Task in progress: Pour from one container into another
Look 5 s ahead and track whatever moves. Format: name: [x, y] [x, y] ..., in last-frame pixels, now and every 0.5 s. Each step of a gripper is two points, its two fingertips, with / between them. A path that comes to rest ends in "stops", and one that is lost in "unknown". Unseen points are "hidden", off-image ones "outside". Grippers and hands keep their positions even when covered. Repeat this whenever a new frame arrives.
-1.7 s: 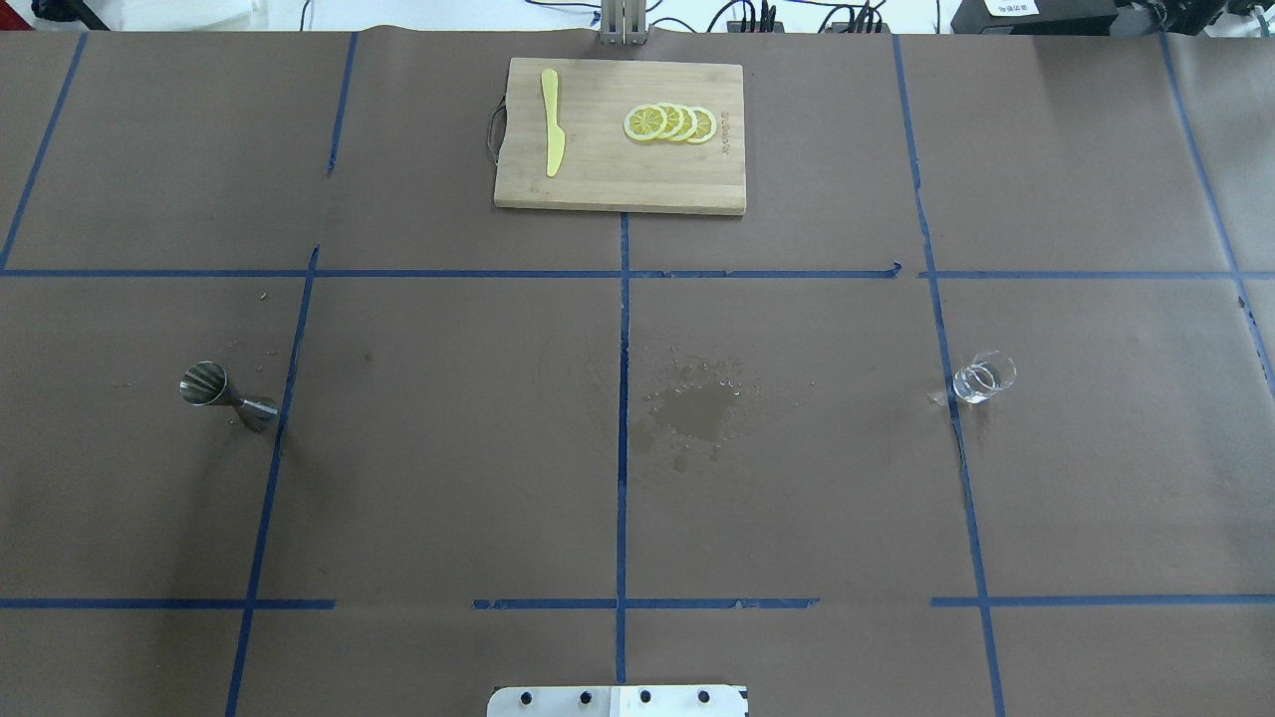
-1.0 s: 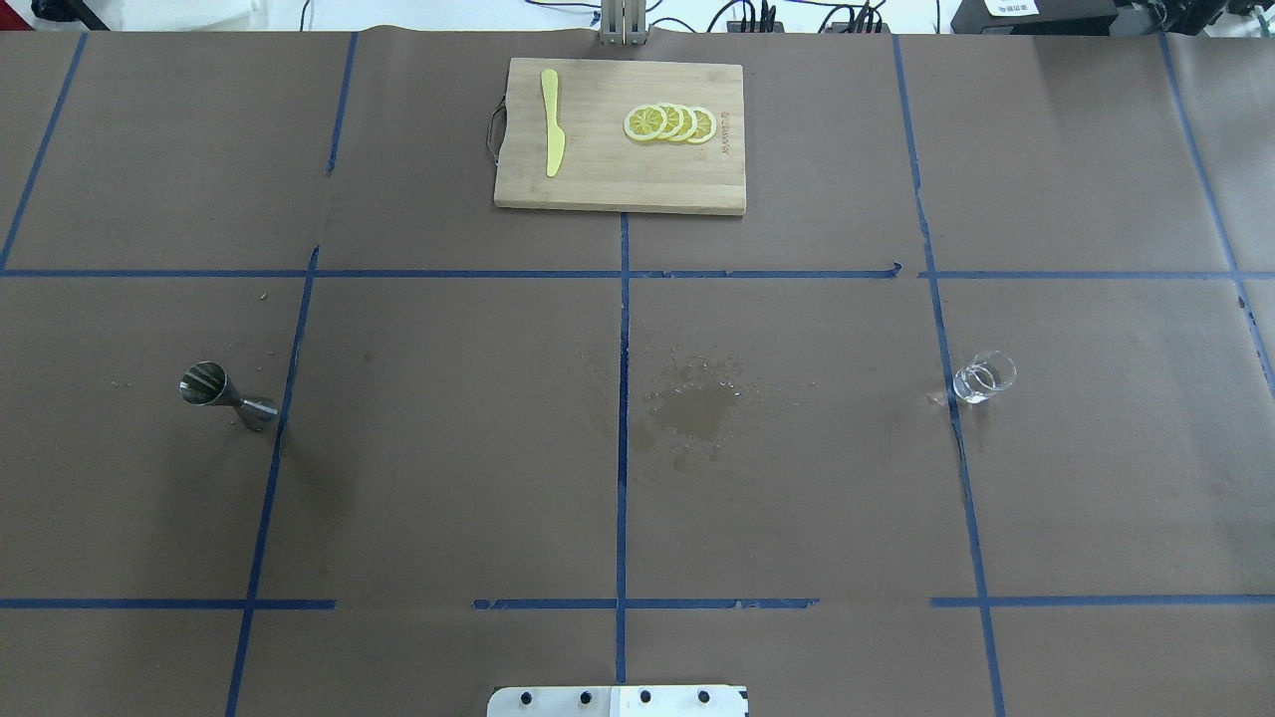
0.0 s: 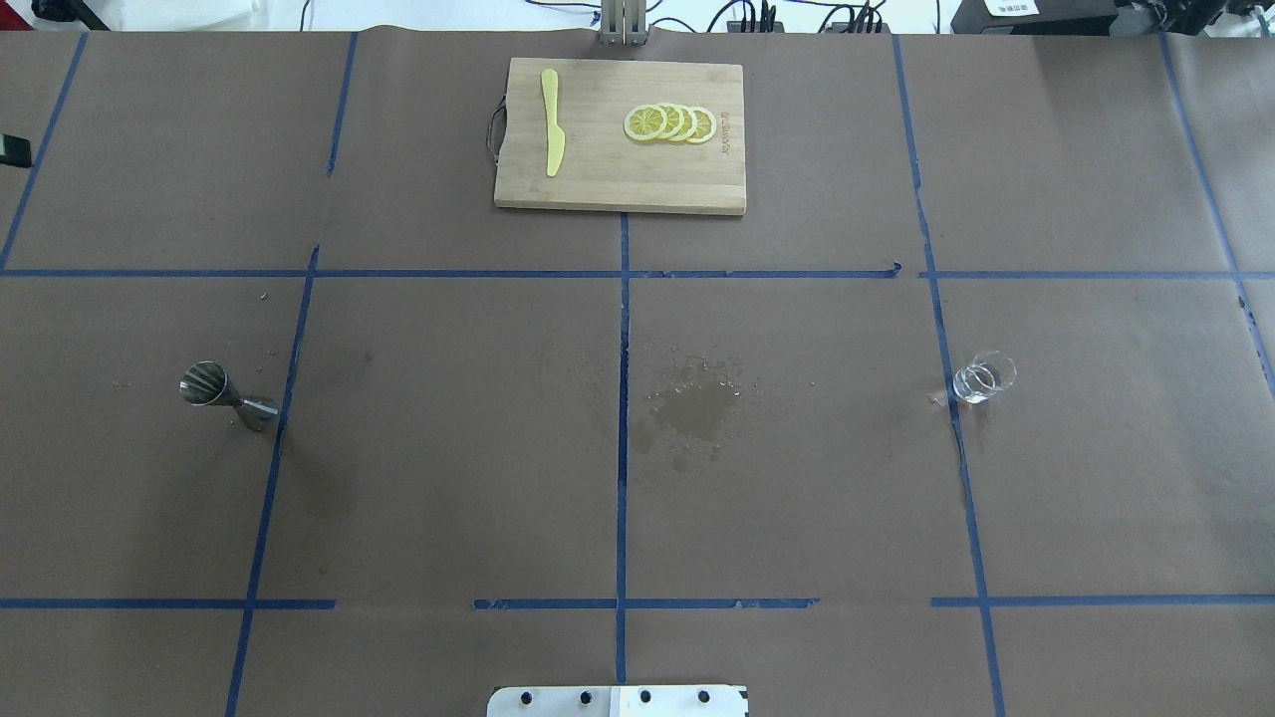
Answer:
robot's left gripper: outside/[25, 154] [70, 341]/[167, 308] [168, 473]/[252, 423] [182, 456]/[261, 415] [194, 461]/[273, 426] [210, 464]/[288, 429] [196, 458]/[273, 423] [184, 444]/[259, 409] [191, 428]/[260, 396] [196, 400]/[263, 369] [187, 395]/[253, 365]
robot's right gripper: outside outside outside outside outside outside [1157, 284]/[1243, 311] [1101, 328]/[1186, 355] [1100, 349]/[1185, 378] stops

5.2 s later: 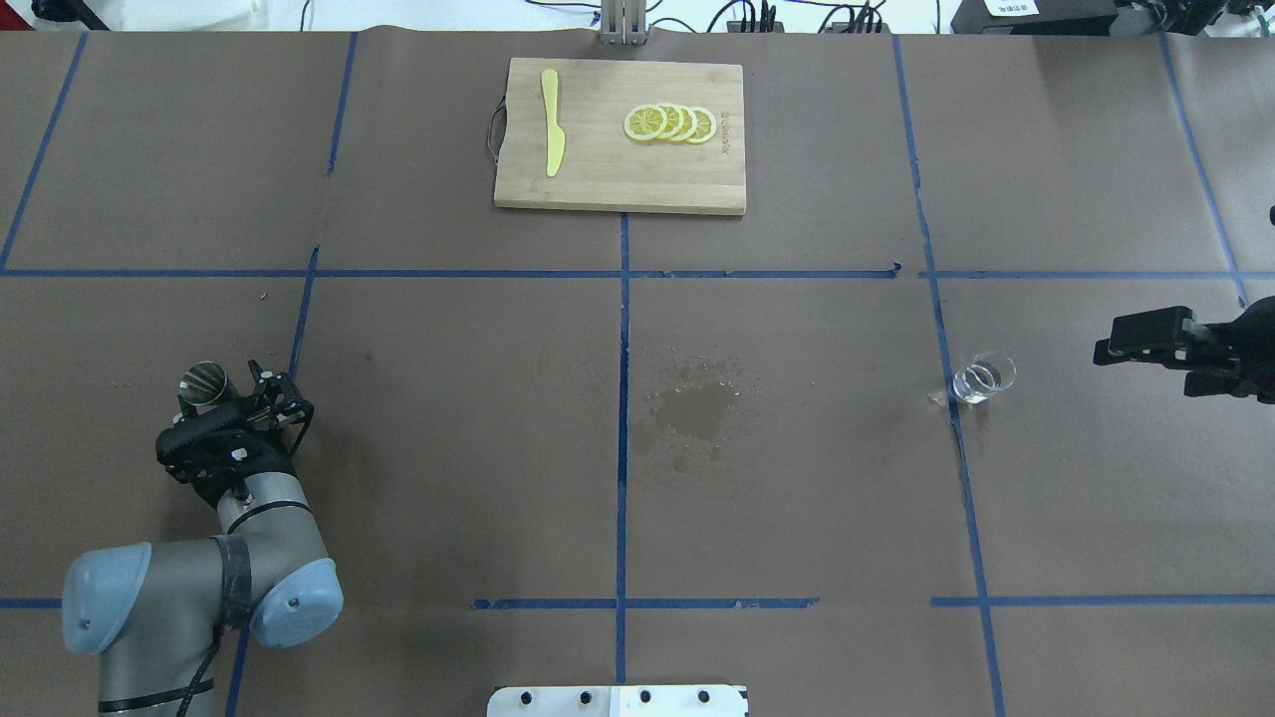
steel jigger: [225, 396] [225, 396] [225, 396] [225, 396] [225, 396] [225, 396] [226, 394] [221, 379] [202, 319] [196, 262] [234, 218]
robot's left gripper: [189, 395]/[254, 365] [194, 395]/[257, 365] [188, 398]/[248, 367] [206, 396]/[261, 366] [210, 388]/[255, 363] [205, 378]/[243, 356] [213, 376]/[240, 361] [216, 373]/[237, 361] [193, 320]/[207, 311] [198, 260]/[214, 249] [246, 226]/[263, 217]
robot's right gripper: [1098, 356]/[1183, 384] [1100, 358]/[1185, 387] [1100, 360]/[1185, 389] [1102, 362]/[1187, 392] [1101, 363]/[1186, 394] [1101, 363]/[1186, 394] [1101, 363]/[1186, 394] [1101, 363]/[1186, 394] [1099, 365]/[1183, 396] [1060, 382]/[1145, 412] [1034, 392]/[1122, 412]

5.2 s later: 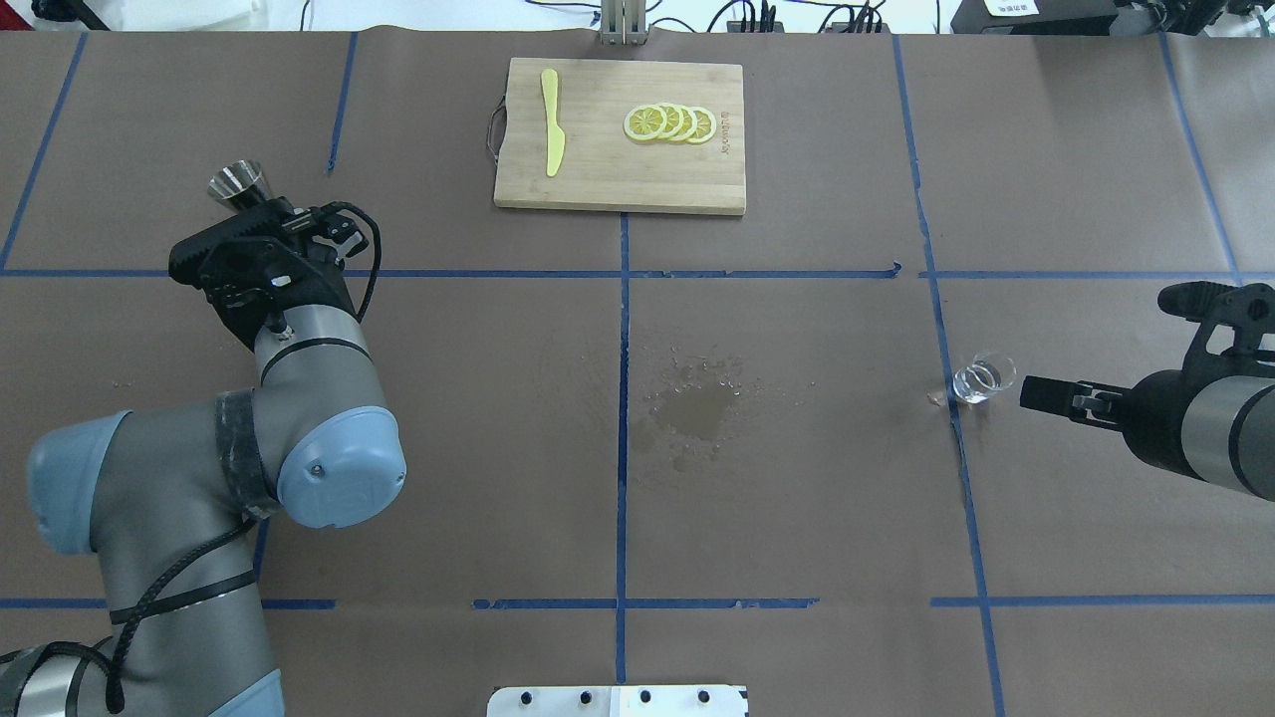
steel jigger: [253, 201] [304, 169] [380, 152] [421, 170] [436, 173] [436, 175] [436, 177] [436, 179] stops
robot's left gripper: [266, 212]/[284, 203] [324, 183]/[344, 178] [393, 159]/[414, 160] [444, 181]/[463, 183] [454, 179]/[474, 182] [454, 180]/[474, 183] [453, 183]/[472, 186] [453, 185]/[472, 188] stops
robot's right gripper: [1027, 392]/[1116, 409] [1019, 389]/[1108, 405] [1027, 379]/[1116, 395] [1035, 377]/[1126, 391] [1025, 387]/[1114, 403] [1002, 387]/[1087, 400] [975, 384]/[1058, 393] [960, 391]/[1040, 398] [955, 391]/[1031, 397] [954, 393]/[1029, 393] [948, 390]/[1022, 389]

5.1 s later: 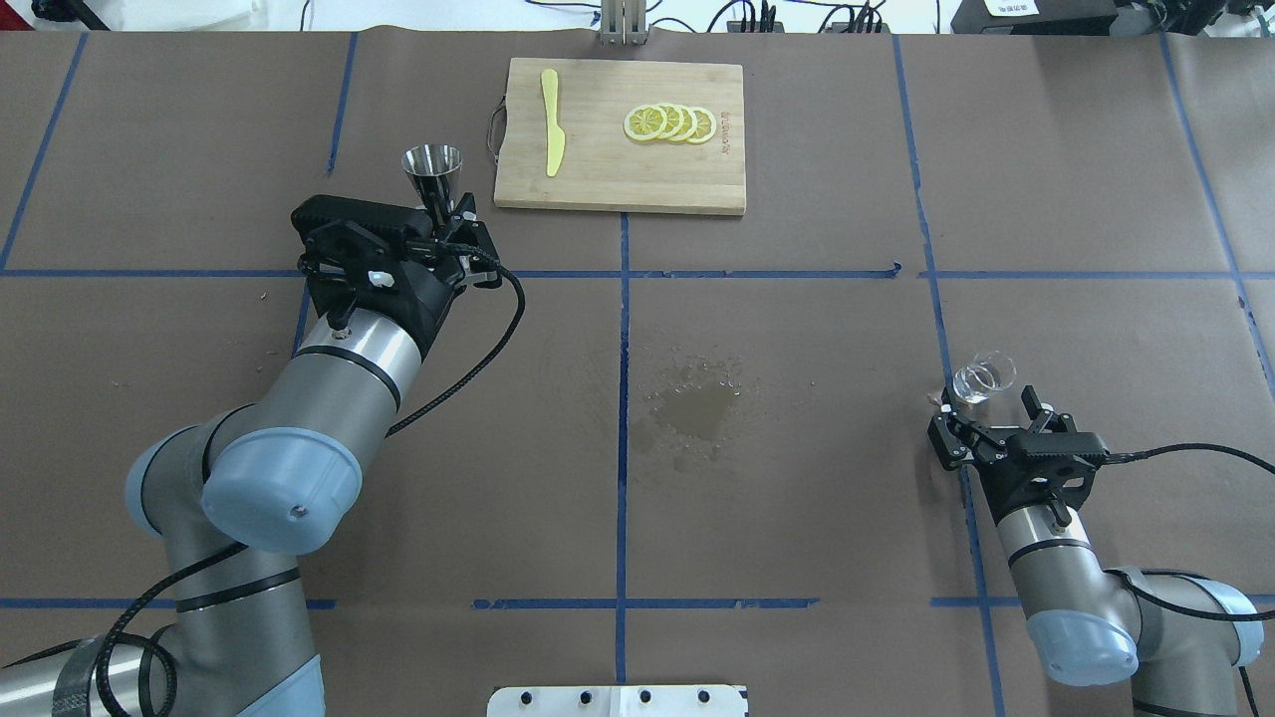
steel jigger: [436, 189] [436, 189] [436, 190] [436, 191] [435, 192] [433, 194] [430, 195] [432, 198] [452, 233] [499, 294] [566, 336]
small clear glass cup: [982, 376] [982, 376] [982, 376] [982, 376] [982, 376] [982, 376] [979, 373] [969, 362] [943, 342] [904, 317] [872, 295]
robot's left gripper: [453, 195]/[472, 198] [453, 195]/[472, 198] [453, 196]/[472, 199] [452, 196]/[471, 199] [453, 197]/[472, 200] [447, 200]/[466, 203] [446, 200]/[465, 203] [446, 200]/[465, 203] [462, 228]/[481, 231] [503, 306]/[519, 310] [580, 351]/[596, 359]
robot's right gripper: [948, 389]/[1022, 388] [949, 382]/[1023, 382] [950, 376]/[1022, 376] [947, 369]/[1019, 369] [952, 363]/[1015, 364] [952, 358]/[1006, 359] [953, 353]/[993, 354] [942, 340]/[982, 339] [917, 320]/[960, 312] [859, 304]/[901, 288] [821, 294]/[862, 272]

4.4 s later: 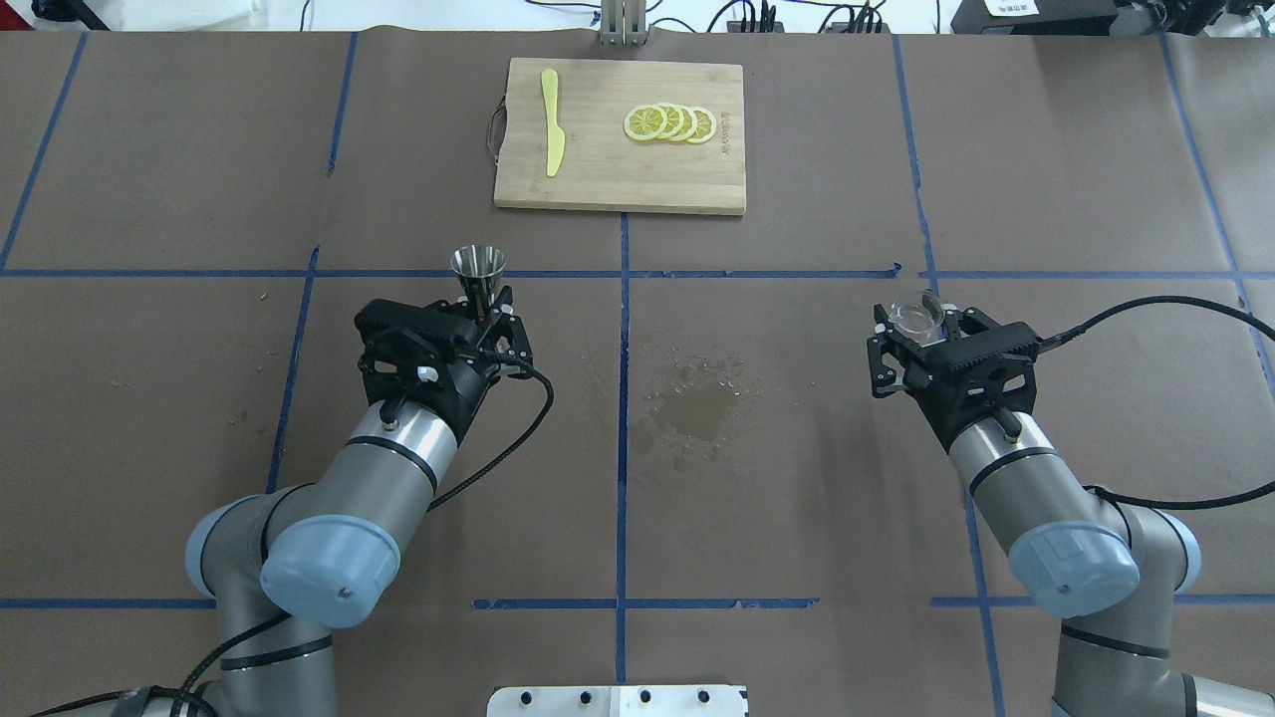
steel jigger: [480, 283] [547, 324] [615, 366] [647, 382] [643, 376] [641, 355] [655, 336] [668, 331] [674, 330] stops
small clear glass cup: [912, 323] [881, 301] [849, 278] [804, 250] [756, 233] [741, 239] [741, 240] [744, 239] [743, 242] [740, 247] [737, 252]
robot's left gripper: [493, 287]/[510, 291] [549, 340]/[565, 346] [632, 370]/[647, 380] [660, 380]/[674, 391] [653, 373]/[667, 383] [651, 358]/[666, 368] [662, 334]/[676, 344] [677, 331]/[691, 341] [679, 331]/[693, 340] [684, 329]/[698, 339] [691, 329]/[705, 339]
robot's right gripper: [876, 307]/[918, 294] [827, 297]/[868, 277] [810, 282]/[849, 256] [771, 255]/[811, 228] [724, 238]/[763, 208] [718, 248]/[755, 216] [720, 247]/[757, 214] [722, 245]/[760, 211] [730, 245]/[764, 208] [723, 258]/[755, 219] [720, 260]/[750, 220]

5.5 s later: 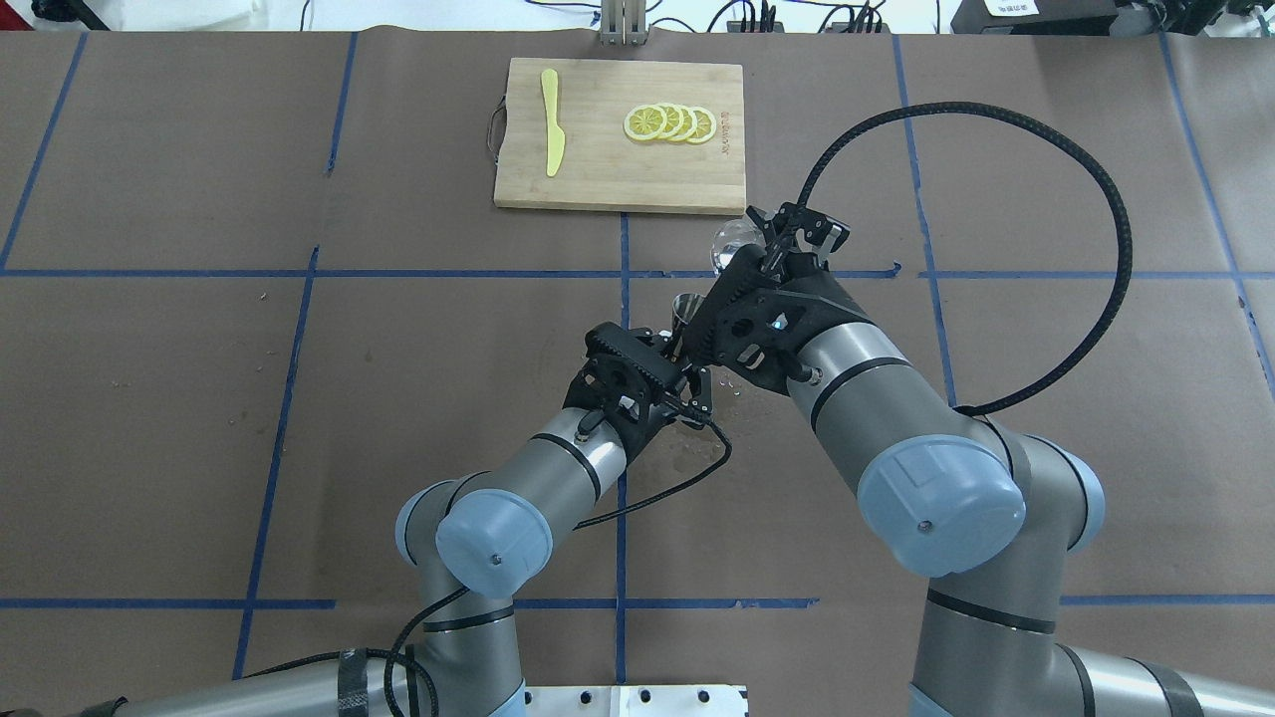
small clear glass cup: [739, 247] [739, 255] [739, 261] [739, 261] [739, 261] [739, 264] [739, 267] stops

